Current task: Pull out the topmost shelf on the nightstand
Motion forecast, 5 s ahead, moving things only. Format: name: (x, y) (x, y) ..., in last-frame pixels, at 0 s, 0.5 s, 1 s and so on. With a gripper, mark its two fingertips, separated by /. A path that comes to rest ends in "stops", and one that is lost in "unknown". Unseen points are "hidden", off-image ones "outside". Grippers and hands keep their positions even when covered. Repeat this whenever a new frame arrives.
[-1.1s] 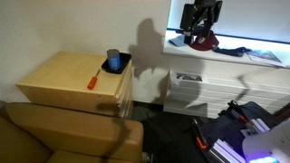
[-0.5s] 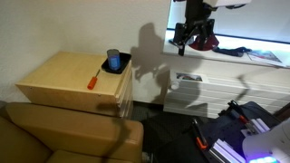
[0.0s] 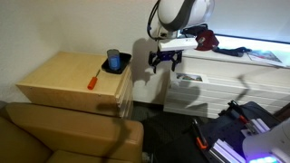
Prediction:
gripper: (171, 70)/(155, 72) (162, 71)/(146, 72) (145, 82)/(131, 76) (138, 81)/(125, 74) (139, 89)/(125, 83) (141, 91)/(127, 86) (135, 90)/(122, 85) (133, 90)/(121, 85) stops

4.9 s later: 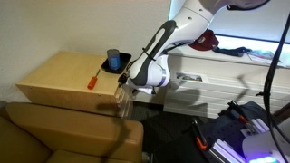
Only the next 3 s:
shallow wooden drawer: (96, 77) (96, 77) (96, 77) (97, 77) (105, 78) (125, 80) (145, 83)
gripper: (132, 91)/(120, 86) (133, 89)/(121, 84) (133, 89)/(121, 84) (135, 88)/(123, 83) (144, 88)/(132, 83) (167, 88)/(155, 84) (189, 90)/(176, 86)

